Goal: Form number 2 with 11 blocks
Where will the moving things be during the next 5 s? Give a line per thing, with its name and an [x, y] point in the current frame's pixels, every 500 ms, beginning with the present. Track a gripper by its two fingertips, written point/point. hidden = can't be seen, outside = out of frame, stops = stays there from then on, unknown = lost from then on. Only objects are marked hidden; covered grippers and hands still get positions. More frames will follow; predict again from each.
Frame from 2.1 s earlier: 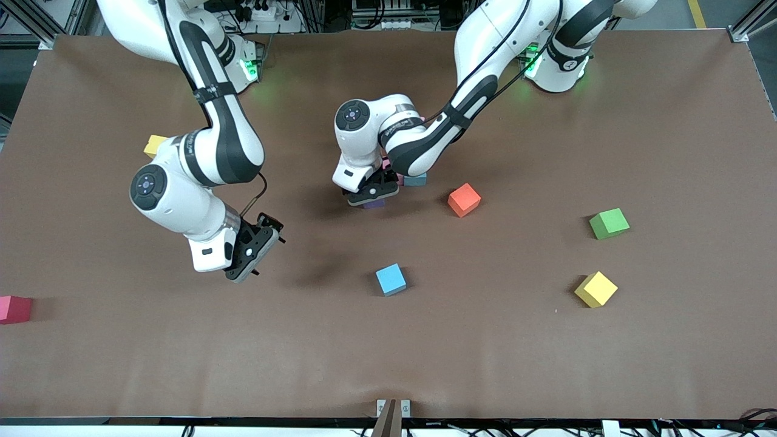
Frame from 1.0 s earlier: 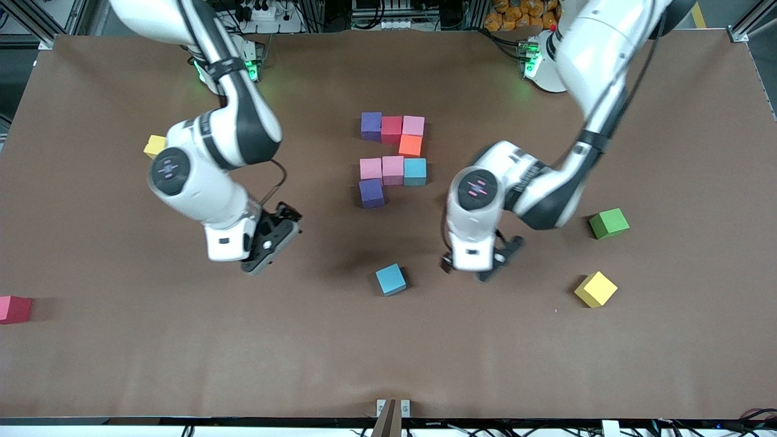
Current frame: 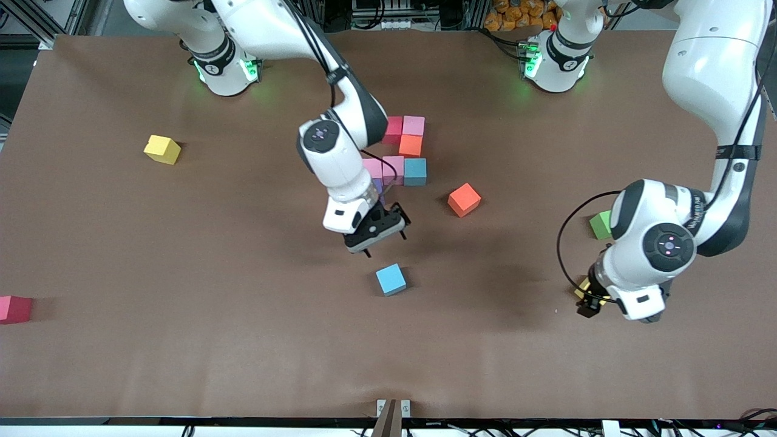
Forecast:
robot's left gripper: [581, 305]/[594, 272] [609, 305]/[617, 270] [624, 304]/[628, 269] [623, 304]/[626, 268] [623, 301]/[623, 265] [607, 296]/[612, 265] [603, 291]/[615, 262] stops
robot's right gripper: [369, 255]/[401, 238] [368, 286]/[400, 274] [365, 289]/[397, 277] [369, 288]/[401, 276] [369, 288]/[401, 277] [373, 289]/[401, 278] [382, 290]/[393, 286] [383, 290]/[389, 288] [387, 288]/[391, 286] stops

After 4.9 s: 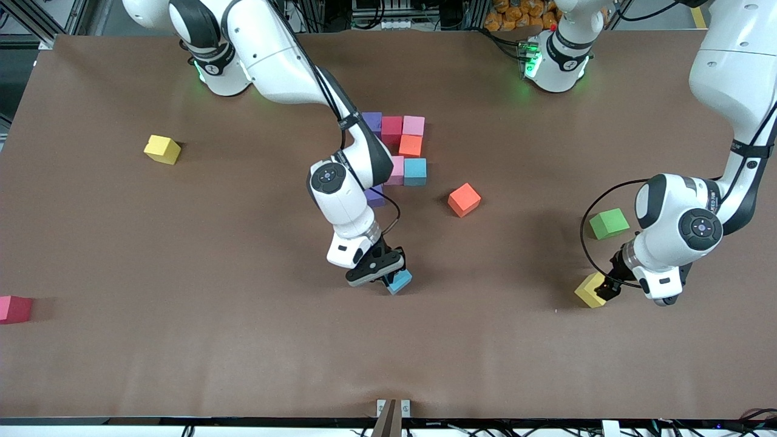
light blue block: [397, 279] [381, 268] [365, 242] [366, 221] [372, 216] [370, 222] [371, 225] [375, 222] stops
robot's left gripper: [600, 292]/[614, 264] [597, 292]/[610, 264] [589, 291]/[604, 264] stops
robot's right gripper: [388, 285]/[392, 283] [374, 275]/[379, 274] [349, 248]/[354, 247] [357, 223]/[360, 222] [359, 220]/[363, 219] [353, 228]/[357, 227] [360, 229]/[364, 228] [365, 225]/[369, 225] [363, 224]/[367, 223] stops

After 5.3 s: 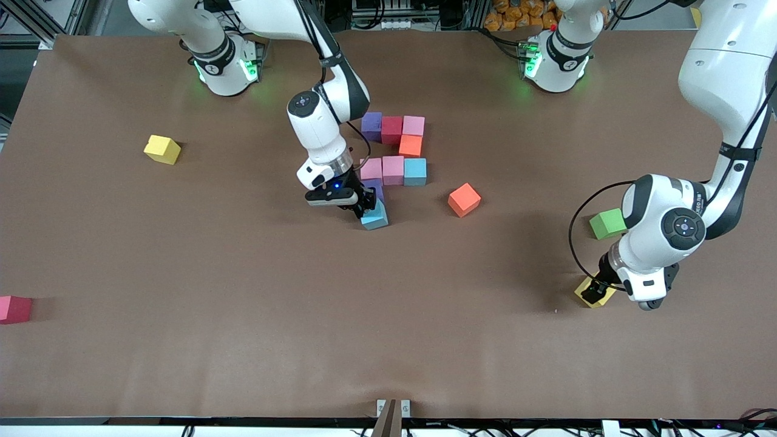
yellow block: [596, 289] [596, 289] [596, 289] [595, 289] [594, 289] [596, 286] [584, 285] [564, 282] [504, 255] [455, 231] [428, 216]
robot's left gripper: [587, 295]/[602, 268] [600, 294]/[617, 268] [601, 298]/[616, 271] [594, 297]/[610, 270] [591, 298]/[606, 271] [593, 294]/[604, 277] [594, 297]/[603, 278] [565, 294]/[569, 273] [505, 267]/[506, 246] [451, 238]/[450, 217] [425, 221]/[424, 201]
robot's right gripper: [361, 217]/[364, 216] [360, 216]/[363, 216] [361, 215]/[363, 215] [361, 214]/[363, 214] [354, 212]/[372, 212] [347, 210]/[376, 210] [347, 210]/[376, 211] [319, 221]/[354, 219] [284, 240]/[319, 231] [264, 248]/[298, 233] [221, 249]/[258, 231]

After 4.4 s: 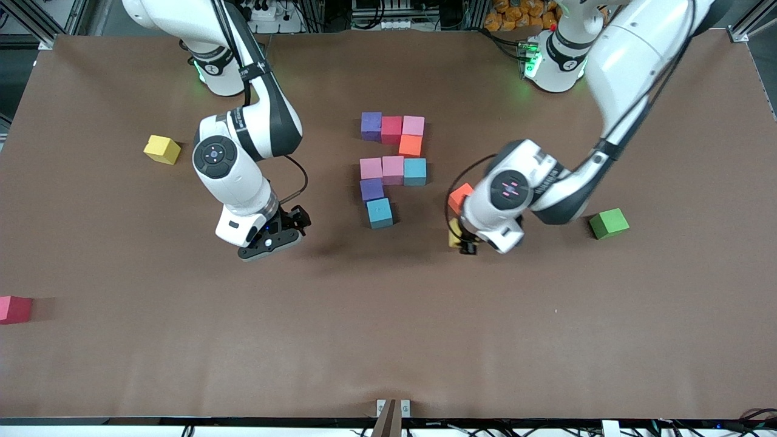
yellow block: [461, 234] [434, 219] [414, 209] [410, 210] [409, 213] [405, 214] [401, 216] [397, 220] stops
robot's left gripper: [461, 244]/[460, 223] [429, 222]/[428, 202] [409, 212]/[409, 193] [409, 216]/[409, 197] [406, 219]/[406, 200] [401, 221]/[402, 202] [398, 224]/[398, 205] [394, 228]/[395, 209] [390, 224]/[391, 206] [390, 228]/[393, 201] [392, 225]/[395, 196]
robot's right gripper: [267, 246]/[301, 233] [231, 250]/[267, 234] [202, 251]/[239, 231] [186, 249]/[224, 229] [163, 247]/[204, 227] [153, 246]/[194, 227] stops

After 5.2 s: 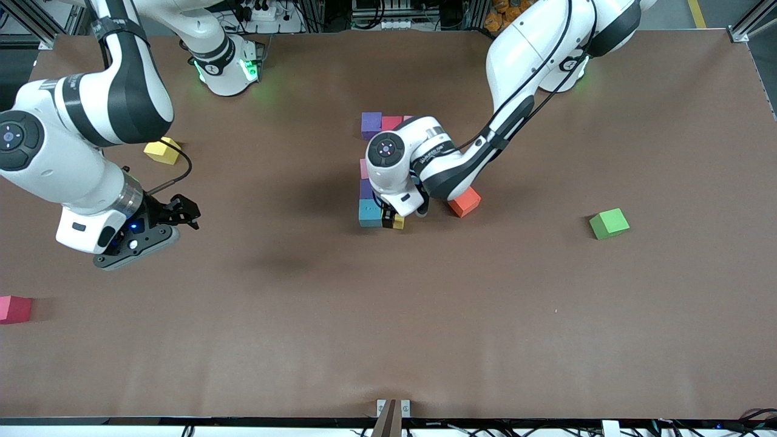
orange block: [464, 200] [464, 200] [464, 200] [464, 200] [464, 200] [464, 200] [464, 200] [464, 200] [464, 200] [465, 201] [459, 216]
robot's left gripper: [391, 220]/[395, 191] [400, 221]/[405, 190] [425, 222]/[433, 190] [444, 202]/[459, 174] [462, 205]/[479, 179] [461, 204]/[479, 181] [458, 206]/[477, 184] [458, 207]/[478, 186] [458, 210]/[478, 189] [459, 207]/[472, 193] [457, 228]/[465, 211]
robot's right gripper: [153, 246]/[194, 227] [153, 246]/[194, 227] [142, 248]/[185, 229] [110, 241]/[158, 224] [119, 231]/[166, 212] [101, 206]/[152, 193] [90, 177]/[141, 170] [81, 173]/[132, 168] [60, 177]/[108, 175] [54, 166]/[104, 167] [66, 160]/[115, 161]

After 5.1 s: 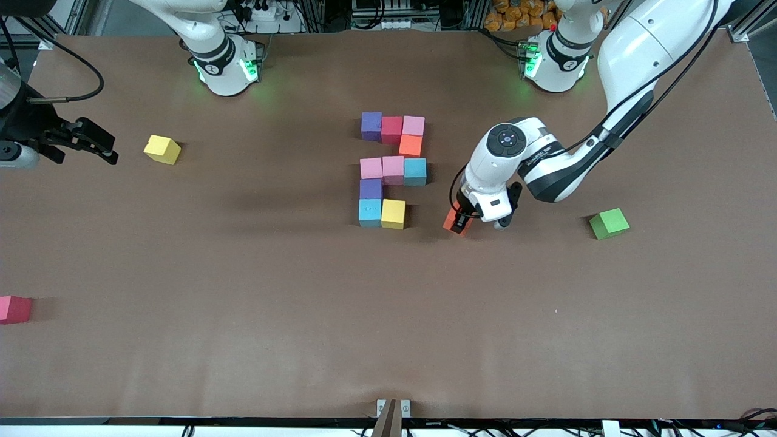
orange block: [458, 218] [437, 226] [428, 221] [420, 217] [416, 215] stops
robot's left gripper: [455, 229]/[462, 211] [436, 236]/[438, 217] [423, 233]/[423, 213] [418, 227]/[418, 207] [417, 226]/[416, 207] [411, 227]/[410, 208] [412, 230]/[411, 202] [416, 229]/[416, 199] [414, 219]/[415, 188] [435, 226]/[439, 194] [533, 274]/[535, 236]
robot's right gripper: [66, 160]/[115, 161] [74, 160]/[123, 160] [81, 158]/[130, 160] [87, 156]/[135, 157] [84, 153]/[133, 153] [84, 154]/[134, 154] [76, 153]/[127, 153] [72, 152]/[124, 152] [50, 143]/[103, 145] stops

